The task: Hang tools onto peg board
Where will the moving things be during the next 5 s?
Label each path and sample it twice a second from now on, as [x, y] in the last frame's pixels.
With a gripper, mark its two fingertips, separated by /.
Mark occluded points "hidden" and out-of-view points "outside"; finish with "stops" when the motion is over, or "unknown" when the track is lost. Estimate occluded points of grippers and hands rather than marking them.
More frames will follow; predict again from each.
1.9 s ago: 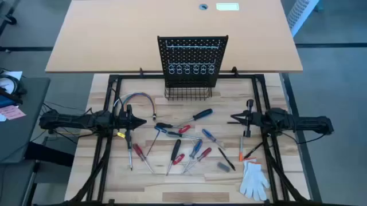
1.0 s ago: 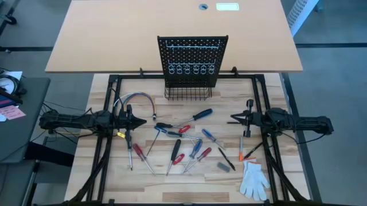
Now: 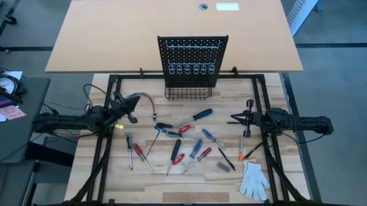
robot's left gripper: [141, 98]/[141, 98] [159, 110]/[159, 110] [174, 109]/[175, 112] [190, 117]/[189, 122] [183, 126]/[182, 130] [166, 122]/[165, 126] [157, 121]/[157, 127] [159, 120]/[158, 128] [157, 120]/[156, 128] [159, 123]/[159, 131] [162, 123]/[161, 131]

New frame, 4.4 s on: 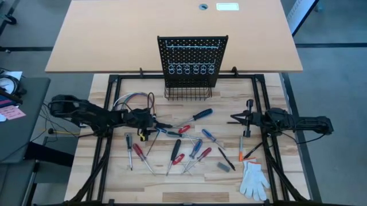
black-handled screwdriver: [167, 126] [168, 126] [168, 126] [169, 126] [170, 122] [171, 117] [172, 114] stops
robot's left gripper: [158, 123]/[158, 131] [162, 123]/[161, 131] [161, 124]/[161, 128] [163, 122]/[163, 128] [163, 123]/[163, 125] [161, 111]/[161, 114] [164, 112]/[164, 115] [164, 111]/[165, 114] [165, 114]/[166, 117] stops
robot's right gripper: [230, 117]/[230, 116] [230, 117]/[230, 116] [230, 117]/[230, 116] [230, 117]/[230, 116] [230, 117]/[230, 116] [230, 117]/[230, 116] [234, 115]/[234, 114] [208, 118]/[208, 114] [175, 122]/[174, 113] [173, 117]/[173, 110] [172, 117]/[172, 112]

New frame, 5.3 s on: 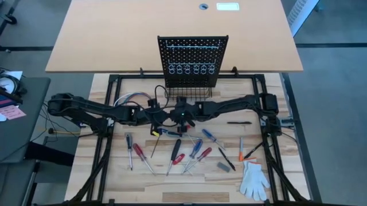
black-handled screwdriver: [174, 115] [178, 115] [182, 115] [181, 115] [180, 115] [178, 114] [179, 113] [188, 103] [217, 69] [216, 63] [216, 62]
robot's left gripper: [166, 113]/[167, 117] [167, 111]/[168, 120] [179, 112]/[180, 122] [186, 115]/[187, 124] [186, 119]/[186, 120] [180, 114]/[180, 114] [179, 115]/[179, 115] [177, 114]/[177, 118] [174, 117]/[175, 122] stops
robot's right gripper: [171, 116]/[171, 114] [179, 107]/[179, 105] [183, 114]/[183, 111] [179, 116]/[178, 113] [178, 117]/[178, 114] [178, 120]/[178, 109] [175, 117]/[175, 110] [182, 105]/[184, 101] [217, 62]/[220, 59] [213, 59]/[216, 56] [213, 58]/[216, 55]

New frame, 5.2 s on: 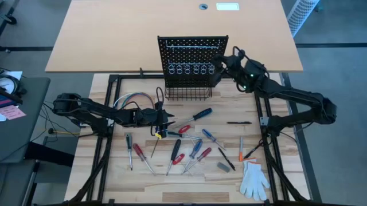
blue-handled screwdriver: [211, 137] [211, 137] [211, 137] [211, 137] [211, 137] [211, 137] [211, 137] [211, 137] [211, 137] [209, 122] [206, 117]
robot's right gripper: [212, 58]/[215, 55] [208, 61]/[211, 58] [207, 64]/[214, 57] [210, 77]/[216, 69] [212, 127]/[214, 119] [222, 134]/[224, 129] [210, 133]/[214, 127] [205, 137]/[208, 130] [206, 134]/[208, 131] [204, 121]/[206, 117] [203, 116]/[204, 112]

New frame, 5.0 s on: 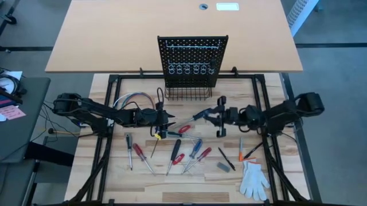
blue-handled screwdriver: [206, 117] [198, 120] [196, 122] [195, 123] [194, 124] [195, 120] [187, 105] [179, 73] [172, 42] stops
robot's left gripper: [175, 118]/[176, 123] [190, 120]/[190, 126] [197, 125]/[196, 131] [196, 128]/[196, 128] [196, 128]/[196, 128] [193, 120]/[193, 120] [185, 105]/[185, 105] [176, 72]/[176, 72] [174, 54]/[174, 54] stops
robot's right gripper: [203, 116]/[204, 112] [194, 122]/[193, 118] [194, 122]/[193, 118] [193, 123]/[192, 118] [192, 127]/[191, 117] [197, 126]/[197, 115] [200, 124]/[202, 114] [198, 120]/[200, 110] stops

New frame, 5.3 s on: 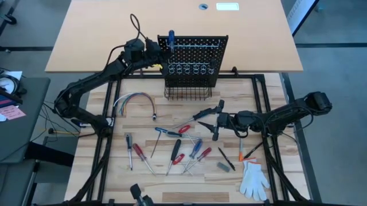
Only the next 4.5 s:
teal and black screwdriver: [179, 136] [179, 136] [179, 136] [179, 136] [179, 136] [179, 136] [179, 136] [179, 136] [174, 122] [173, 121]
robot's left gripper: [172, 54]/[172, 54] [168, 56]/[171, 61] [160, 74]/[161, 79] [162, 105]/[163, 110] [165, 114]/[164, 120] [165, 123]/[163, 129] [169, 130]/[166, 138] [172, 132]/[171, 137] [165, 120]/[164, 124] [162, 119]/[162, 123]
robot's right gripper: [198, 121]/[200, 111] [198, 121]/[200, 111] [198, 122]/[200, 112] [198, 121]/[200, 111] [198, 121]/[200, 111] [198, 118]/[200, 109] [198, 119]/[200, 109] [197, 119]/[200, 109] [191, 122]/[193, 113] [179, 124]/[180, 116]

